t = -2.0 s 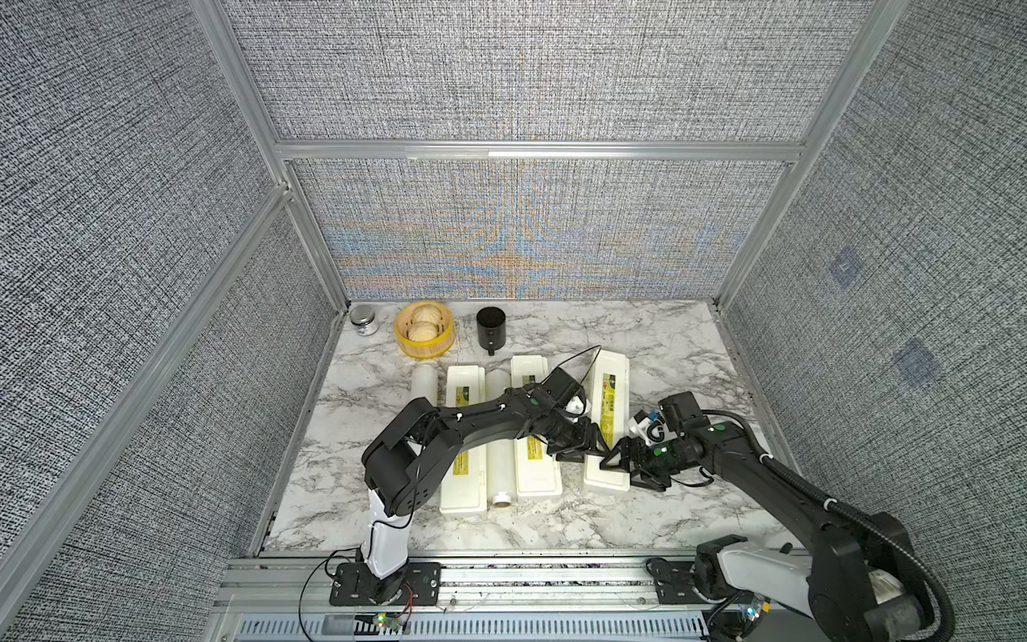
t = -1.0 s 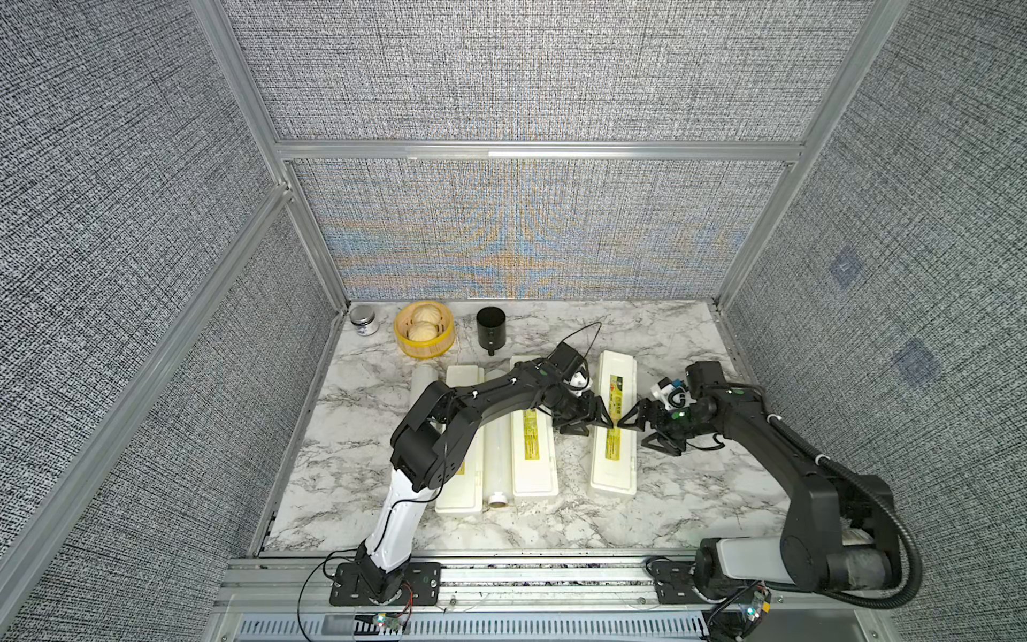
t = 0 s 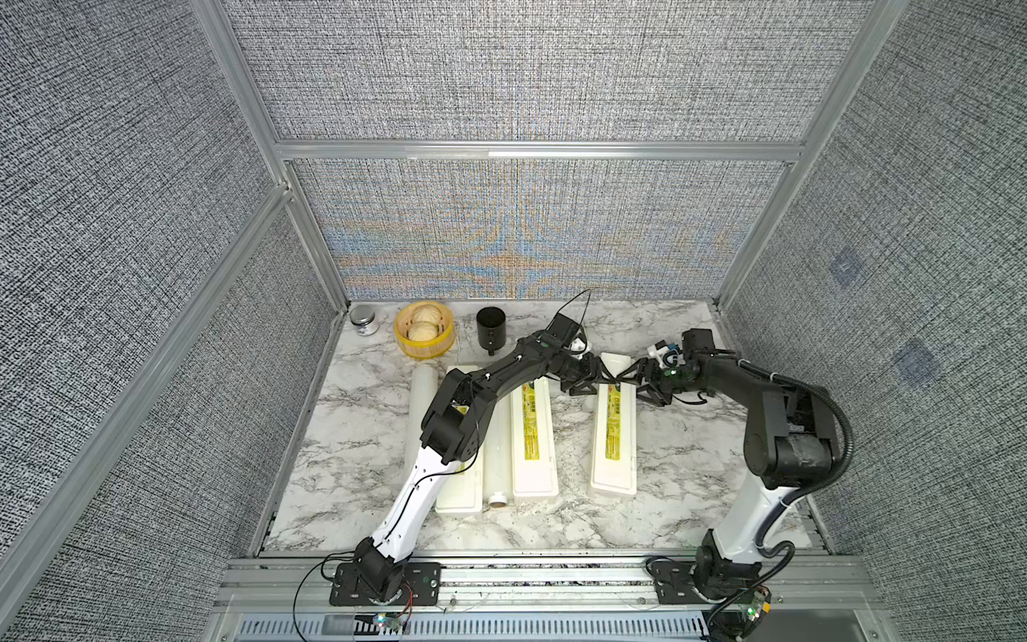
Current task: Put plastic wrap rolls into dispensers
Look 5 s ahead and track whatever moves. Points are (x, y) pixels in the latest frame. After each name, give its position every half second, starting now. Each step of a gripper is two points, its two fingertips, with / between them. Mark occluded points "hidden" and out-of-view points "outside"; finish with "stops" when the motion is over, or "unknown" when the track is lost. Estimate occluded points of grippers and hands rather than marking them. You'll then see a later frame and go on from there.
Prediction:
robot's left gripper: (598, 395)/(615, 386) (599, 394)/(616, 385) (589, 386)/(607, 376) (574, 388)/(593, 379) (567, 389)/(586, 380) (568, 389)/(586, 379) (568, 390)/(585, 381) (567, 391)/(585, 381) (573, 395)/(590, 386) (580, 399)/(597, 391) (585, 396)/(602, 387)
robot's right gripper: (615, 379)/(628, 393) (617, 378)/(635, 393) (616, 398)/(644, 412) (600, 410)/(636, 421) (598, 417)/(635, 422) (597, 411)/(636, 406) (597, 419)/(635, 416) (600, 422)/(631, 420) (597, 419)/(626, 421) (592, 417)/(628, 419) (609, 419)/(648, 418)

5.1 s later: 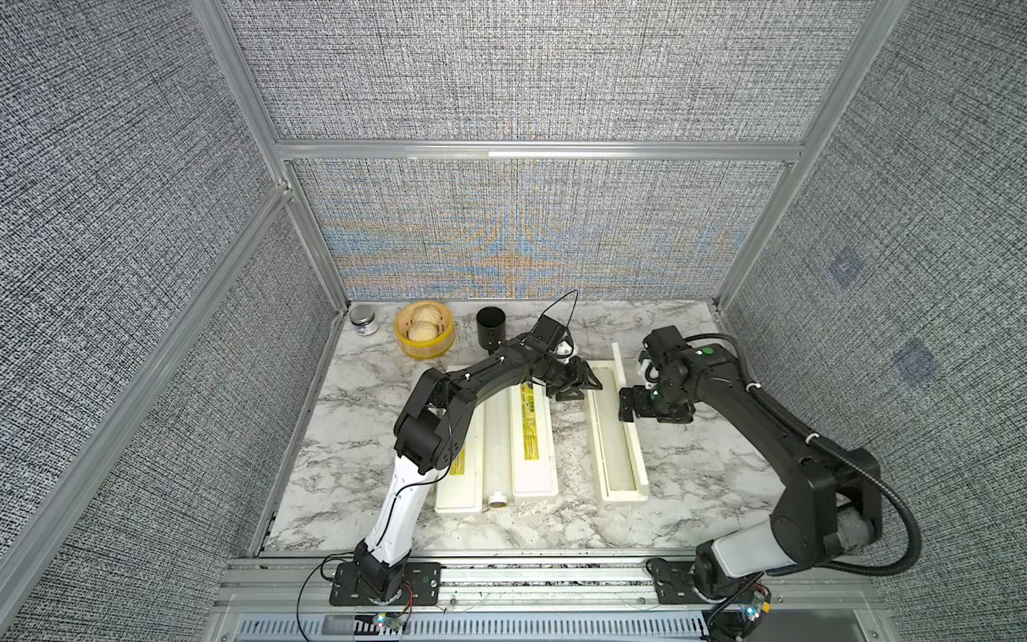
white hinged wrap dispenser: (618, 425) (634, 429) (634, 429) (650, 422) (666, 417) stops
white dispenser base tray: (533, 427) (533, 427) (533, 427) (533, 427) (533, 427) (533, 427) (533, 427) (533, 427) (533, 427) (533, 427) (575, 437)
white dispenser lid with yellow label: (533, 425) (533, 425) (533, 425) (533, 425) (533, 425) (533, 425) (533, 425) (533, 425) (533, 425) (533, 425) (576, 435)
robot's left gripper: (585, 396)/(602, 387) (581, 409)/(598, 400) (593, 430)/(607, 423) (614, 426)/(627, 418) (624, 413)/(636, 405) (626, 405)/(640, 397) (587, 375)/(604, 368) (502, 395)/(523, 387) (476, 404)/(497, 395) stops
robot's right gripper: (622, 418)/(662, 420) (637, 428)/(674, 432) (616, 429)/(639, 434) (629, 407)/(650, 412) (643, 399)/(664, 404) (648, 396)/(671, 402) (614, 403)/(649, 405) (532, 405)/(568, 404) (515, 406)/(554, 404) (511, 411)/(549, 408) (549, 423)/(586, 412)

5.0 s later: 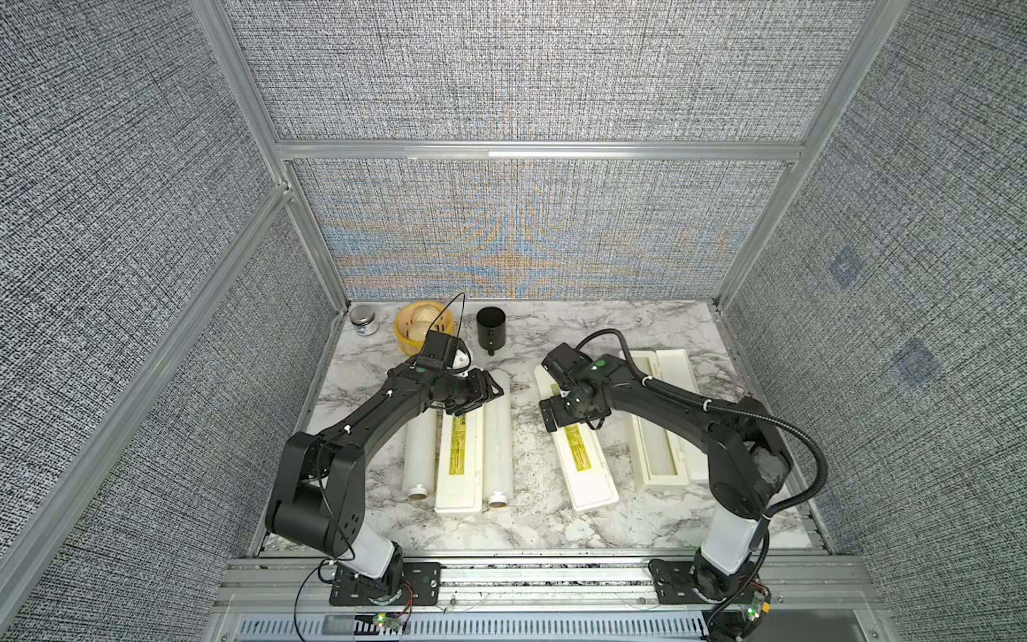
white dispenser base tray: (575, 437) (576, 441) (572, 435) (569, 430) (567, 426) (563, 420) (556, 417) (548, 411) (535, 413) (527, 424) (528, 424)
white dispenser lid with yellow label: (576, 435) (578, 440) (580, 431) (577, 427) (575, 423) (572, 417) (586, 413) (593, 416) (598, 415) (594, 422) (595, 424)
robot's left gripper: (483, 403)/(503, 392) (490, 402)/(510, 391) (498, 391)/(519, 380) (526, 374)/(542, 365) (541, 372)/(552, 361) (544, 367)/(551, 357) (544, 365)/(548, 354) (534, 357)/(537, 346) (520, 363)/(530, 352) (506, 379)/(519, 367) (506, 381)/(518, 368)
robot's right gripper: (549, 423)/(586, 412) (548, 432)/(584, 420) (554, 418)/(584, 414) (553, 411)/(567, 413) (554, 406)/(560, 410) (554, 402)/(560, 407) (564, 395)/(566, 402) (570, 398)/(581, 408) (571, 404)/(598, 408) (571, 411)/(607, 409) (575, 395)/(612, 394)

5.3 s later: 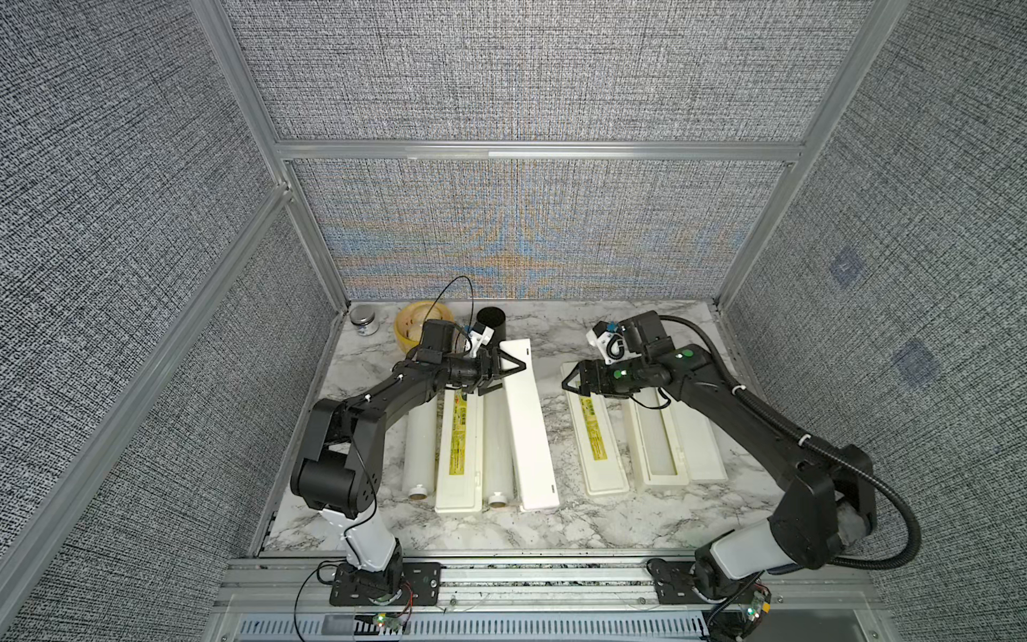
white dispenser base tray: (528, 424) (544, 416) (567, 402) (558, 416) (557, 423) stops
plastic wrap roll: (497, 437) (497, 437) (497, 437) (497, 437) (497, 437) (497, 437) (504, 437) (512, 435) (513, 427) (519, 417) (540, 414)
robot's left gripper: (511, 380)/(524, 367) (528, 371)/(538, 357) (531, 360)/(537, 342) (515, 367)/(531, 352) (490, 397)/(518, 383) (493, 409)/(526, 399) (485, 430)/(522, 427) (498, 440)/(530, 438) (499, 435)/(526, 433) (510, 412)/(537, 409) (531, 407)/(558, 405)
robot's right gripper: (563, 385)/(589, 388) (530, 394)/(537, 399) (548, 382)/(548, 383) (542, 400)/(543, 400) (536, 412)/(543, 413) (545, 402)/(562, 406) (568, 405)/(584, 412) (568, 407)/(584, 413) (570, 410)/(586, 416) (558, 432)/(575, 437) (565, 417)/(582, 421)

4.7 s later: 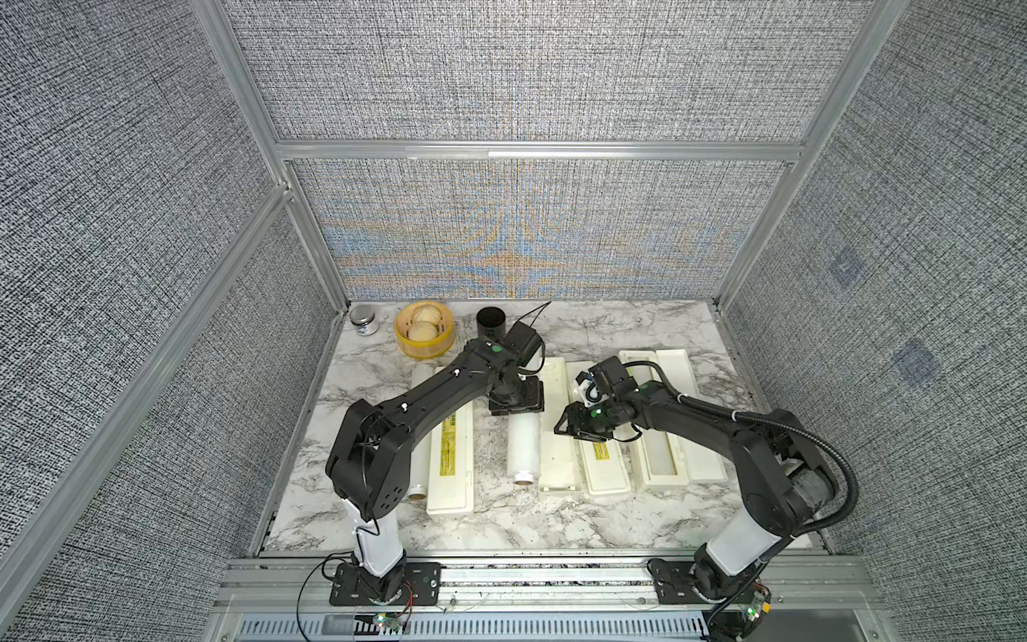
plastic wrap roll: (523, 414) (549, 414) (551, 419) (554, 416) (553, 418) (551, 423) (548, 424) stops
robot's left gripper: (514, 411)/(542, 408) (540, 410)/(568, 408) (543, 422)/(570, 420) (549, 409)/(576, 406) (546, 419)/(573, 417) (543, 425)/(569, 422) (535, 425)/(562, 425) (538, 428)/(565, 428) (528, 426)/(559, 426) (526, 412)/(563, 412) (508, 431)/(542, 428)
robot's right gripper: (555, 431)/(571, 435) (578, 417)/(595, 422) (590, 429)/(607, 433) (589, 433)/(606, 438) (589, 433)/(607, 438) (588, 434)/(605, 439) (587, 436)/(604, 441) (586, 437)/(603, 442) (586, 438)/(603, 443) (580, 434)/(609, 437) (580, 432)/(619, 431)

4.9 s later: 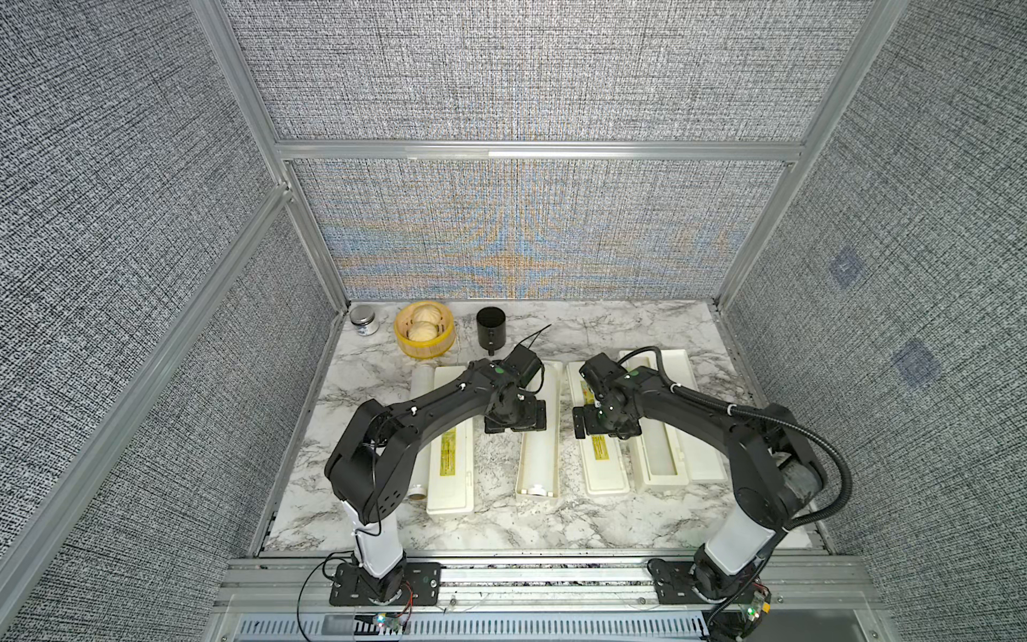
white dispenser lid with yellow label: (597, 425) (596, 425) (595, 425) (591, 406) (563, 427) (555, 429) (552, 430) (550, 430) stops
robot's left gripper: (506, 429)/(541, 427) (523, 444)/(552, 438) (531, 447)/(558, 436) (512, 416)/(540, 407) (513, 397)/(539, 388) (519, 401)/(543, 391) (522, 404)/(543, 394) stops
robot's right gripper: (579, 432)/(618, 431) (577, 438)/(615, 439) (578, 439)/(613, 440) (572, 418)/(607, 419) (544, 437)/(580, 439) (536, 441)/(572, 443) (534, 444)/(569, 446) (529, 438)/(564, 441) stops

